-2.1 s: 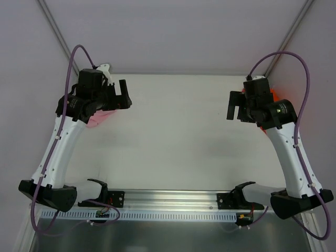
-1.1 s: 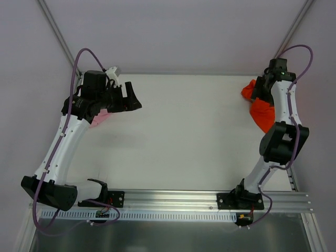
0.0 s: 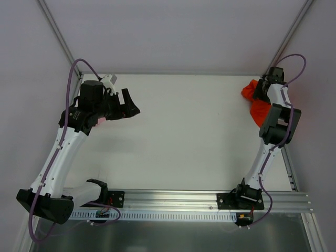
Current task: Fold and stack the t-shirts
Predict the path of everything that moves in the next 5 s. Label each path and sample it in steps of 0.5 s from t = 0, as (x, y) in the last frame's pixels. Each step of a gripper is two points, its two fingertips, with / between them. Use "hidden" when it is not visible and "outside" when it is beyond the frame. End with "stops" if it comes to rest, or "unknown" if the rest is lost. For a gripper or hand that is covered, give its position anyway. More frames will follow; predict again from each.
orange t-shirt: (262, 106) (262, 106) (261, 107) (264, 103) (261, 95) (228, 106) (191, 132) (191, 140) stops
robot's left gripper: (124, 113)/(139, 110) (121, 114)/(137, 112) (120, 115)/(132, 113) (121, 114)/(132, 112) (123, 107)/(136, 105) (121, 108)/(134, 107) (113, 111)/(128, 109) (112, 114)/(128, 112) (144, 121)/(152, 120) (165, 121)/(172, 121) (169, 119)/(180, 124)
robot's right gripper: (256, 100)/(268, 103) (256, 97)/(266, 100) (258, 102)/(258, 102) (264, 94)/(264, 94) (286, 58)/(286, 58) (241, 54)/(242, 54) (194, 78)/(194, 78) (176, 109)/(195, 104) (198, 115)/(216, 115) (215, 125)/(230, 130) (224, 127)/(239, 135)

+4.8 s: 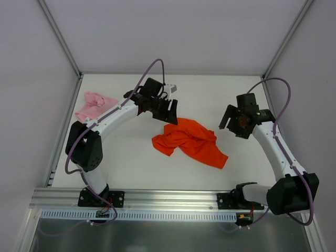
orange t-shirt: (191, 141) (191, 141) (191, 141) (189, 138) (188, 137) (188, 112) (190, 100) (192, 111) (196, 130) (226, 147) (223, 145)
robot's left gripper: (169, 121)/(178, 123) (172, 121)/(181, 128) (175, 129)/(178, 133) (180, 118)/(181, 118) (179, 118)/(180, 118) (165, 101)/(166, 101) (138, 70)/(139, 70) (124, 91)/(125, 91) (121, 114)/(123, 114) (136, 115)/(137, 114) (151, 120)/(162, 118)
robot's right gripper: (221, 128)/(236, 134) (224, 128)/(240, 135) (226, 132)/(242, 139) (222, 151)/(235, 156) (219, 157)/(226, 160) (229, 124)/(229, 124) (263, 91)/(263, 91) (280, 90)/(280, 90) (285, 101)/(285, 101) (258, 95)/(258, 95) (255, 89)/(255, 89)

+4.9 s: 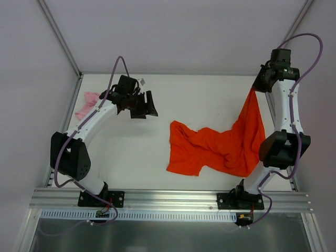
orange t-shirt: (223, 145) (223, 145) (223, 145) (220, 144) (207, 121) (194, 111) (188, 110) (190, 111) (192, 106) (197, 121) (197, 124)
robot's left gripper: (147, 117)/(158, 115) (165, 134)/(174, 133) (172, 138)/(179, 137) (171, 134)/(172, 134) (142, 103)/(143, 103) (115, 92)/(116, 92) (95, 93)/(96, 93) (119, 99)/(119, 99) (117, 85)/(118, 85) (106, 102)/(107, 102) (123, 109)/(124, 108)
robot's right gripper: (255, 89)/(255, 89) (255, 90)/(255, 90) (256, 91)/(256, 91) (256, 92)/(256, 92) (272, 89)/(272, 89) (287, 88)/(287, 88) (292, 90)/(292, 90) (275, 82)/(275, 82) (281, 80)/(281, 80) (301, 92)/(301, 92) (278, 79)/(278, 79)

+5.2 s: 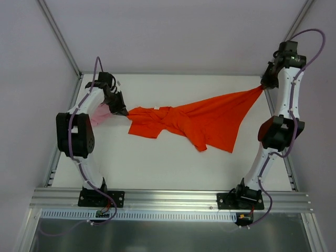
robot's left gripper: (128, 115)/(128, 114) (130, 95)/(131, 95) (125, 92)/(138, 87) (123, 114)/(134, 110) (121, 123)/(133, 119) (124, 120)/(136, 119) (125, 119)/(137, 120) (123, 122)/(133, 122) (126, 123)/(127, 123) (128, 127)/(128, 127) (128, 124)/(129, 124)
robot's right gripper: (264, 88)/(264, 88) (258, 88)/(258, 88) (254, 85)/(271, 91) (249, 106)/(264, 112) (229, 133)/(244, 138) (231, 139)/(246, 144) (232, 141)/(247, 146) (232, 142)/(247, 147) (231, 143)/(246, 148) (223, 150)/(237, 155) (219, 149)/(233, 154)

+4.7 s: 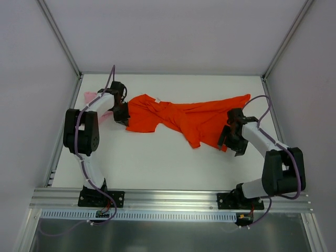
orange t-shirt: (190, 119) (190, 119) (190, 119) (190, 119) (189, 120) (190, 121) (193, 112) (197, 96) (190, 86) (193, 97) (184, 91)
robot's left gripper: (128, 125)/(128, 125) (128, 123)/(128, 123) (127, 123)/(128, 123) (127, 123)/(128, 123) (127, 124)/(128, 124) (131, 125)/(131, 125) (137, 92)/(137, 92) (118, 64)/(119, 64) (120, 38)/(120, 38) (106, 29)/(106, 29) (122, 38)/(122, 38)
robot's right gripper: (221, 149)/(235, 155) (219, 144)/(232, 150) (217, 137)/(230, 143) (218, 142)/(231, 149) (220, 144)/(229, 150) (223, 148)/(223, 148) (235, 121)/(235, 121) (257, 83)/(257, 83) (271, 72)/(271, 72) (296, 67)/(296, 67) (259, 62)/(259, 62)

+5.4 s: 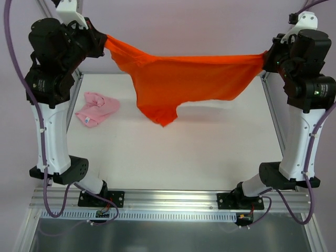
orange t-shirt: (178, 79) (172, 85) (176, 112) (173, 104) (163, 73) (170, 75) (172, 112) (170, 117) (170, 118) (170, 125) (170, 128)
robot's left gripper: (104, 35)/(105, 35) (84, 37)/(85, 37) (86, 47)/(87, 48) (114, 45)/(114, 46) (104, 26)/(105, 26) (121, 70)/(122, 70) (131, 131)/(131, 131) (136, 156)/(136, 156) (126, 139)/(126, 139) (124, 162)/(125, 162) (124, 168)/(125, 168)
robot's right gripper: (267, 55)/(267, 55) (268, 64)/(268, 64) (279, 73)/(279, 73) (247, 68)/(247, 68) (237, 43)/(237, 43) (234, 77)/(234, 77) (228, 131)/(228, 131) (223, 150)/(223, 150) (231, 143)/(231, 143) (231, 159)/(231, 159) (227, 163)/(227, 163)

